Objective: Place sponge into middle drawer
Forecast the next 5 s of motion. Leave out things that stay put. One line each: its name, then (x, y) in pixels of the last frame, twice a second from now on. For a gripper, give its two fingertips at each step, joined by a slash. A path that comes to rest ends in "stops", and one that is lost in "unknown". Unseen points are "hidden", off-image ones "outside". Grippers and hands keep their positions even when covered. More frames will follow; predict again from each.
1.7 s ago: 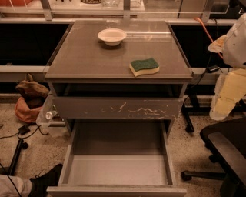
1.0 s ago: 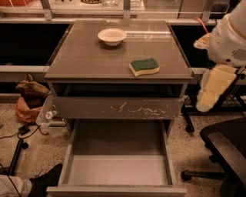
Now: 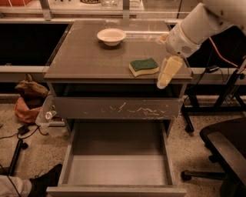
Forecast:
green and yellow sponge: (144, 67) (144, 67) (144, 67) (144, 67) (144, 67) (145, 69) (146, 67) (147, 68) (146, 75) (145, 82) (146, 96)
robot gripper: (161, 87)/(156, 41) (152, 84)/(147, 44) (147, 83)/(142, 46) (144, 82)/(139, 47) (142, 82)/(137, 55) (141, 80)/(138, 61) (142, 76)/(139, 60) (142, 77)/(139, 59) (141, 84)/(138, 66) (140, 91)/(137, 73) (141, 105)/(138, 86)

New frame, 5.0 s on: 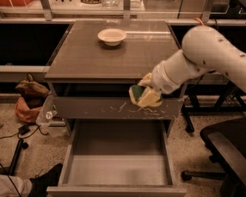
green and yellow sponge: (146, 96) (145, 116) (145, 123) (135, 128) (127, 131) (120, 137) (115, 148) (111, 155) (110, 156) stops
robot gripper: (141, 105)/(138, 86) (140, 126)/(137, 106) (140, 132)/(137, 113) (131, 137)/(128, 118) (123, 140)/(121, 122) (117, 145)/(114, 128) (112, 156)/(110, 140) (108, 163)/(106, 147) (107, 164)/(105, 148) (106, 165)/(104, 149) (105, 165)/(103, 149)

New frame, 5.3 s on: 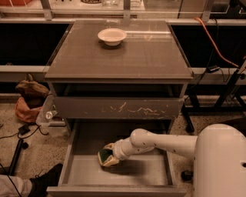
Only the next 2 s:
robot gripper: (105, 165)/(103, 149) (107, 173)/(106, 141) (115, 173)/(116, 136) (128, 168)/(134, 127) (146, 161)/(157, 117)

